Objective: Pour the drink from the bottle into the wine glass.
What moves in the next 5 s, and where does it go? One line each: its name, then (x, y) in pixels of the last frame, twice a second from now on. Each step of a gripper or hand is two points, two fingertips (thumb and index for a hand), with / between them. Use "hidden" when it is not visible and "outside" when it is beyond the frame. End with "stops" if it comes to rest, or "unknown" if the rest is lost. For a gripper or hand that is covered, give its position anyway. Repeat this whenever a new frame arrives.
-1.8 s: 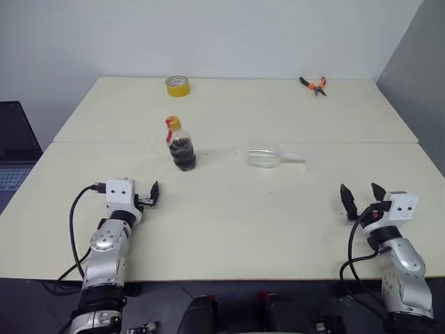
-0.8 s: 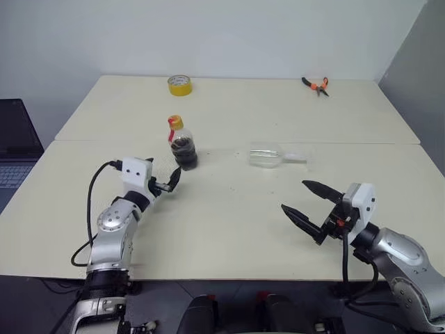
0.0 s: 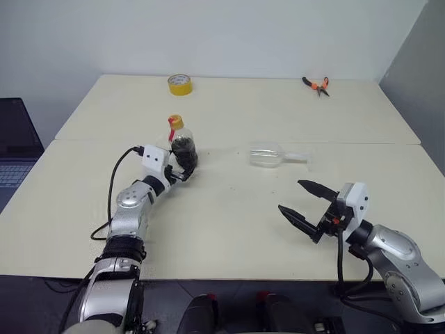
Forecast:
plastic bottle with dark contents: (182, 146) (182, 146) (184, 145) (200, 164) (238, 180) (253, 185) (262, 188) (264, 189) (266, 193) (268, 193) (267, 190)
yellow bottle cap: (175, 122) (175, 122) (177, 122) (197, 142) (242, 163) (257, 165) (267, 166) (270, 167) (273, 172) (274, 172) (273, 168)
left gripper: (171, 151)/(195, 163) (174, 143)/(200, 151) (175, 144)/(197, 150) (191, 159)/(213, 168) (229, 175)/(247, 188) (249, 179)/(263, 194) (262, 181)/(274, 198) (264, 182)/(276, 198) (266, 185)/(278, 202) (269, 185)/(280, 202) (268, 182)/(280, 198)
right gripper: (278, 205)/(298, 181) (274, 198)/(293, 174) (273, 198)/(293, 173) (268, 196)/(289, 170) (258, 181)/(283, 157) (261, 180)/(285, 154) (262, 175)/(285, 151) (262, 170)/(279, 154) (267, 176)/(273, 163) (275, 186)/(282, 162) (267, 176)/(286, 153)

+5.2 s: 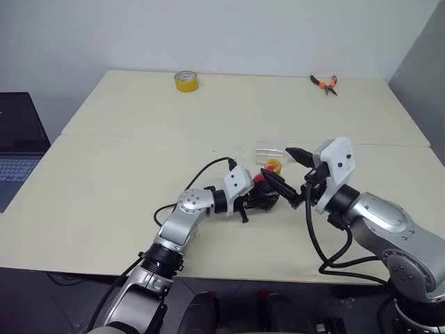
right gripper: (261, 168)/(285, 149) (264, 167)/(275, 157) (270, 177)/(275, 163) (280, 188)/(289, 157) (267, 167)/(293, 139) (273, 171)/(299, 146) (276, 179)/(300, 154) (268, 177)/(292, 150) (291, 185)/(314, 161) (265, 178)/(288, 153) (262, 171)/(280, 154)

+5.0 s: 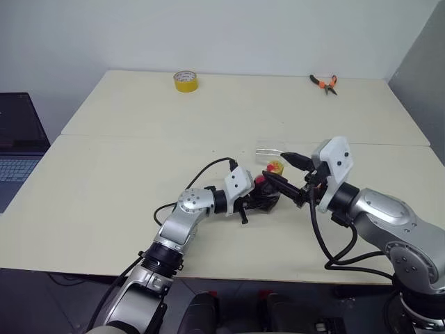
plastic bottle with dark contents: (268, 189) (268, 187) (268, 188) (270, 188) (270, 188) (236, 172) (180, 146) (175, 142) (173, 140) stops
yellow bottle cap: (275, 168) (274, 165) (320, 157) (344, 203) (350, 214) hidden hidden hidden hidden hidden hidden
left gripper: (269, 181)/(280, 197) (268, 180)/(279, 196) (269, 181)/(280, 197) (271, 181)/(283, 197) (271, 181)/(282, 198) (234, 168)/(248, 180) (171, 146)/(192, 150) (166, 142)/(187, 145) (160, 150)/(187, 154) (174, 164)/(201, 174) (209, 162)/(231, 182)
right gripper: (262, 171)/(280, 154) (264, 166)/(277, 157) (309, 157)/(323, 151) (334, 201)/(346, 197) (327, 214)/(354, 208) (299, 208)/(323, 192) (248, 196)/(265, 164) (237, 197)/(252, 163) (246, 203)/(261, 171) (273, 191)/(290, 164) (291, 168)/(302, 144)

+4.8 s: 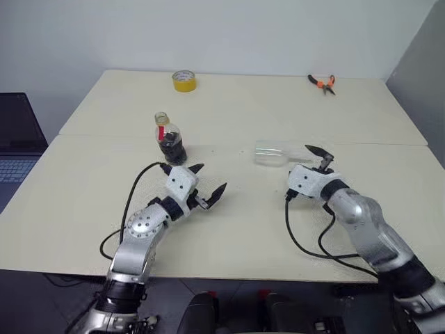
clear wine glass: (282, 154) (280, 154) (278, 152) (263, 143) (239, 140) (242, 139) (212, 148) (209, 142) (212, 132) (214, 123) (215, 116)
left gripper: (204, 164)/(227, 182) (217, 159)/(237, 181) (219, 158)/(238, 181) (206, 172)/(223, 193) (195, 179)/(211, 202) (193, 169)/(209, 193) (197, 167)/(213, 190) (198, 164)/(215, 187) (195, 159)/(214, 181) (193, 158)/(212, 179) (193, 157)/(212, 178)
right gripper: (291, 172)/(305, 145) (291, 163)/(299, 142) (293, 155)/(296, 140) (268, 154)/(275, 148) (234, 159)/(245, 156) (236, 165)/(253, 152) (246, 169)/(266, 154) (254, 172)/(276, 153) (257, 174)/(281, 153) (262, 191)/(283, 166) (266, 207)/(284, 179)

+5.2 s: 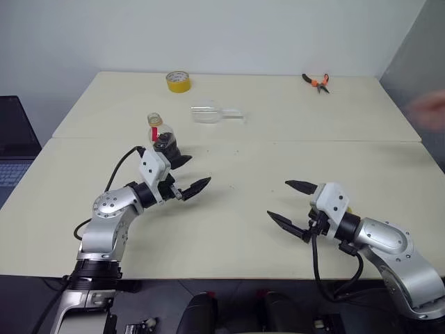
clear wine glass: (216, 113) (244, 130) (245, 149) (244, 151) (243, 149) (241, 142) (239, 135) (238, 128) (250, 133) (240, 134) (231, 138)
left gripper: (193, 157)/(211, 177) (193, 155)/(212, 176) (196, 154)/(214, 175) (190, 159)/(208, 181) (180, 167)/(198, 188) (181, 166)/(200, 187) (182, 165)/(201, 186) (183, 165)/(202, 186) (185, 170)/(202, 189) (190, 167)/(206, 188) (191, 165)/(207, 186)
right gripper: (267, 211)/(284, 182) (270, 210)/(287, 181) (275, 208)/(293, 179) (273, 187)/(288, 159) (263, 164)/(273, 137) (257, 154)/(266, 133) (252, 146)/(258, 132) (248, 139)/(252, 133) (245, 150)/(255, 149) (236, 153)/(250, 149) (241, 169)/(263, 155)
human hand: (414, 121)/(406, 109) (288, 133)/(283, 123) (382, 136)/(375, 132) outside outside outside outside outside outside outside outside

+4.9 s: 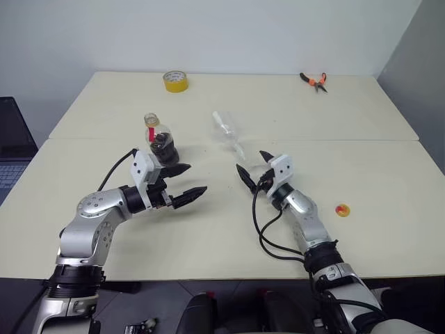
clear wine glass: (231, 136) (231, 141) (232, 141) (232, 141) (233, 142) (241, 156) (245, 166) (243, 166) (243, 166) (242, 166) (246, 152)
left gripper: (191, 166)/(207, 186) (189, 164)/(205, 186) (187, 164)/(204, 184) (184, 164)/(202, 183) (184, 165)/(201, 184) (184, 168)/(201, 186) (184, 168)/(202, 187) (180, 175)/(195, 197) (182, 173)/(197, 196) (185, 172)/(200, 194) (184, 170)/(200, 192)
right gripper: (236, 164)/(259, 151) (250, 179)/(271, 163) (254, 189)/(277, 165) (253, 201)/(276, 173) (255, 209)/(277, 180) (258, 211)/(280, 182) (265, 205)/(287, 177) (261, 184)/(275, 157) (261, 169)/(267, 144) (260, 166)/(263, 150) (259, 161)/(263, 153)
human hand: outside outside outside outside (253, 161)/(249, 150) (271, 157)/(260, 150) (430, 152)/(424, 145) outside outside outside outside

